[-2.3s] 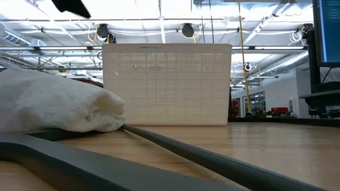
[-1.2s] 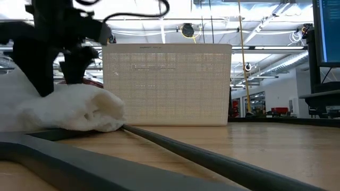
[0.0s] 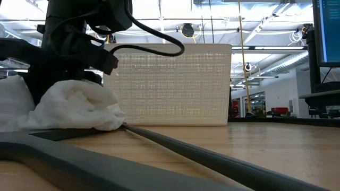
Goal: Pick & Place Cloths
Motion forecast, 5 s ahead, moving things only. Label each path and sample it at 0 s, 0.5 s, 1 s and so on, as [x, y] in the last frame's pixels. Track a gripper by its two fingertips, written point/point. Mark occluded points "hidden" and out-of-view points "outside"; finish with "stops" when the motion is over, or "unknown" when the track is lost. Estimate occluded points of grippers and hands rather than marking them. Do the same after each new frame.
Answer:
white cloth: [58, 106] [59, 85] [76, 41] [112, 4] [136, 4] [149, 16] [171, 49] [166, 72] hidden hidden hidden
robot's left gripper: [58, 132]/[52, 133] [65, 75]/[62, 74] [86, 3]/outside outside outside outside [163, 29]/[165, 28] [157, 52]/[158, 52] [166, 83]/[166, 84] [170, 88]/[172, 87] [169, 77]/[175, 77]

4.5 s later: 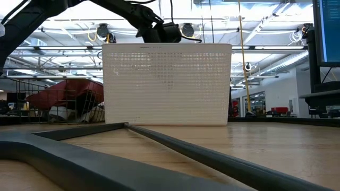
robot's left gripper: [170, 88]/[172, 87] [169, 77]/[175, 77] [156, 12]/[162, 3] [131, 5]/outside [106, 12]/outside [85, 19]/outside [79, 40]/[71, 19] [71, 56]/[71, 39] [76, 41]/[64, 22] [81, 43]/[63, 25] [83, 49]/[65, 32]
robot's right gripper: outside outside outside outside outside outside outside outside/[278, 18] [285, 27]/[271, 42] [285, 25]/[271, 39] [282, 40]/[269, 52]

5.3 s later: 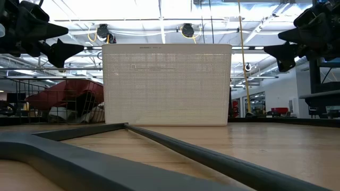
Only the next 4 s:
robot's right gripper: [282, 45]/[269, 57] [281, 33]/[268, 46] stops

